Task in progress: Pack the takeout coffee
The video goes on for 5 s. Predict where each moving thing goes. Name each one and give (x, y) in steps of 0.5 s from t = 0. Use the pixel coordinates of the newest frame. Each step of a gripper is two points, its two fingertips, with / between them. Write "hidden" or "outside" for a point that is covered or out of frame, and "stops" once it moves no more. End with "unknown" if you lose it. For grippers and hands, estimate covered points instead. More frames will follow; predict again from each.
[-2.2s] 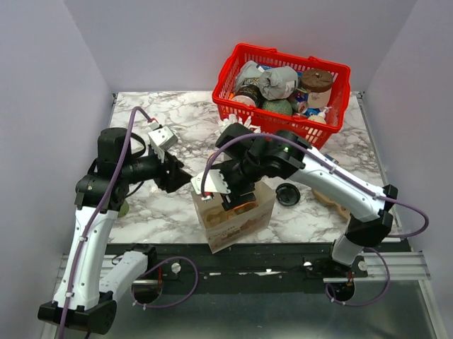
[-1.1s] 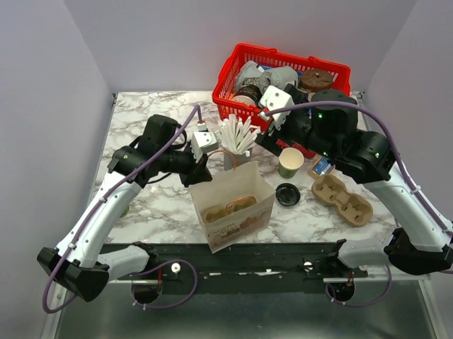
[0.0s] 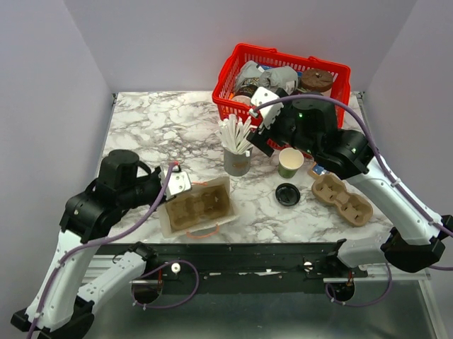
paper bag with orange handles: (198, 208) (195, 218) (201, 205) (204, 202) (205, 201) (205, 202) (205, 198) (204, 191) (203, 188) (200, 194) (200, 194)
robot's left gripper: (181, 188)/(181, 188) (186, 207)/(186, 207) (191, 188)/(191, 188) (198, 175)/(198, 175) (193, 169)/(196, 173) (194, 173)/(194, 173) (189, 153)/(189, 153) (190, 140)/(190, 140) (190, 147)/(190, 147) (179, 144)/(193, 164) (178, 151)/(190, 168)
robot's right gripper: (254, 135)/(271, 108) (251, 141)/(268, 114) (243, 159)/(250, 131) (235, 190)/(228, 167) (224, 208)/(214, 188) (213, 205)/(212, 202) (212, 183)/(212, 183) (211, 166)/(211, 166) (212, 178)/(212, 175) (228, 201)/(222, 169) (221, 202)/(213, 171)

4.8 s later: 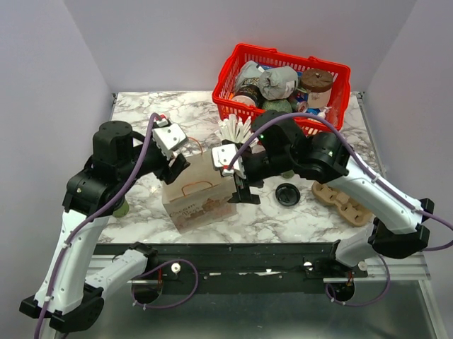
paper bag with orange handles: (200, 194) (200, 194) (202, 201) (191, 192) (198, 196) (208, 202) (203, 199) (192, 195) (187, 213) (195, 198) (198, 184)
brown cardboard cup carrier: hidden hidden hidden hidden hidden (211, 208) (206, 204) (192, 190) (193, 206) (198, 200) hidden
robot's left gripper: (176, 144)/(190, 163) (181, 153)/(187, 161) (183, 135)/(183, 135) (167, 116)/(179, 128) (151, 115)/(174, 134) (167, 166)/(183, 185) (186, 181)/(186, 181) (177, 168)/(177, 168) (178, 192)/(178, 192) (181, 176)/(181, 176) (172, 135)/(183, 150)
robot's right gripper: (228, 200)/(221, 168) (203, 191)/(200, 180) (195, 174)/(195, 174) (194, 157)/(194, 157) (214, 196)/(206, 163) (223, 165)/(228, 127) (227, 154)/(236, 119) (237, 134)/(252, 103) (236, 142)/(250, 112) (236, 144)/(248, 114) (237, 145)/(248, 116)

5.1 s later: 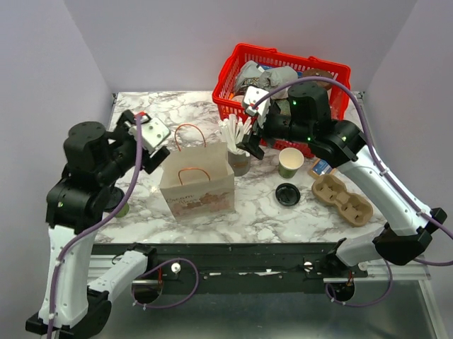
robot's left gripper: (146, 124)/(166, 145) (110, 154)/(133, 169) (98, 175)/(120, 189) (95, 183)/(115, 198) (95, 183)/(113, 199) (100, 188)/(117, 203) (102, 192)/(118, 206) (102, 191)/(118, 205) (100, 185)/(117, 200) (100, 188)/(117, 203) (100, 191)/(117, 204)
robot's right gripper: (237, 144)/(247, 116) (234, 151)/(242, 122) (238, 156)/(245, 127) (234, 158)/(240, 131) stops

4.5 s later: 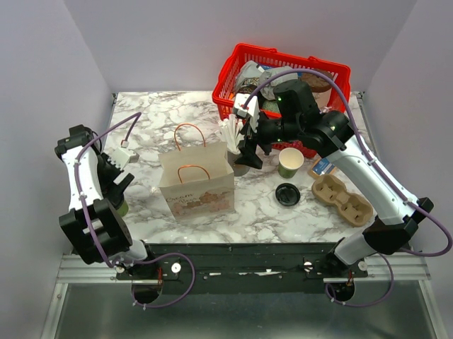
paper bag with orange handles: (197, 182) (197, 182) (197, 182) (197, 182) (197, 182) (197, 182) (197, 182) (197, 184) (211, 186) (206, 189) (207, 189)
green coffee cup with black lid: (117, 203) (117, 203) (117, 203) (117, 204) (118, 205) (115, 192) (114, 178) (111, 139) (155, 126) (161, 132) (154, 127)
robot's left gripper: (100, 188)/(117, 203) (100, 191)/(117, 204) (101, 192)/(118, 205) (102, 194)/(118, 206) (103, 196)/(118, 208) (98, 185)/(115, 198) (95, 175)/(116, 187) (90, 143)/(115, 157) (126, 121)/(149, 145) (132, 129)/(154, 153) (123, 124)/(147, 147)
robot's right gripper: (235, 160)/(241, 134) (234, 160)/(240, 134) (234, 160)/(240, 134) (233, 161)/(239, 135) (233, 160)/(239, 134) (217, 140)/(222, 113) (206, 153)/(206, 132) (211, 154)/(211, 154) (221, 161)/(221, 161) (220, 165)/(220, 160) (220, 167)/(221, 161)

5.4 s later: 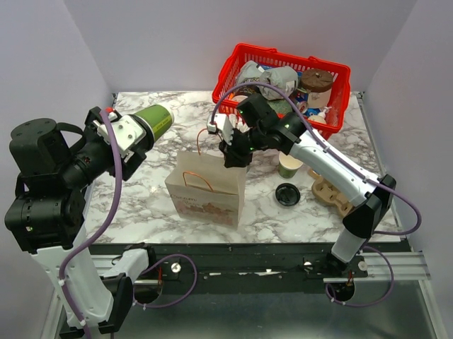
paper bag with orange handles: (207, 189) (197, 179) (185, 181) (180, 169) (180, 167) (178, 168) (179, 177) (178, 176) (178, 178) (178, 182) (179, 184)
brown cardboard cup carrier: hidden (199, 186) (186, 188) (181, 177) (181, 174) (183, 173) (182, 180) (181, 177) (180, 176) (182, 178) (183, 180)
green coffee cup with black lid: (151, 124) (154, 133) (147, 152) (158, 155) (165, 157) (169, 166) hidden hidden (168, 177) hidden hidden
robot's left gripper: (123, 123)/(146, 147) (125, 133)/(148, 158) (121, 155)/(144, 178) (136, 153)/(153, 176) (146, 152)/(158, 176) (147, 159)/(157, 184) (153, 164)/(158, 190) (149, 169)/(154, 194) (158, 170)/(158, 195) (169, 173)/(166, 197) (163, 178)/(163, 202)
robot's right gripper: (225, 166)/(226, 162) (212, 156)/(212, 156) (195, 153)/(195, 153) (190, 144)/(190, 144) (190, 147)/(190, 147) (190, 148)/(190, 148) (186, 152)/(186, 152) (184, 153)/(184, 153) (182, 150)/(182, 150) (184, 155)/(184, 155) (188, 154)/(188, 154)

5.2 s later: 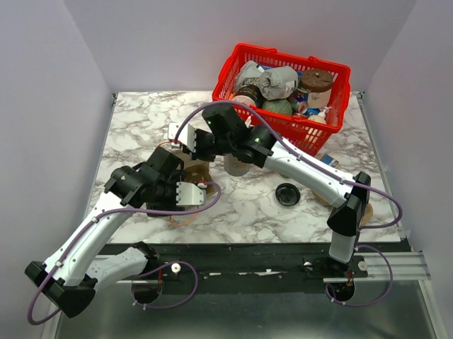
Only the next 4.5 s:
robot's left gripper: (164, 184)/(163, 207) (167, 184)/(169, 207) (164, 186)/(169, 209) (163, 186)/(165, 209) (162, 183)/(165, 205) (160, 181)/(163, 203) (159, 183)/(165, 205) (158, 183)/(165, 204) (156, 180)/(163, 201) (154, 176)/(162, 197)
robot's right gripper: (187, 153)/(187, 153) (188, 153)/(188, 153) (189, 149)/(189, 149) (189, 152)/(189, 152) (188, 151)/(188, 151) (189, 153)/(189, 153) (189, 156)/(189, 156) (191, 159)/(191, 159) (192, 162)/(192, 162) (191, 165)/(191, 165)

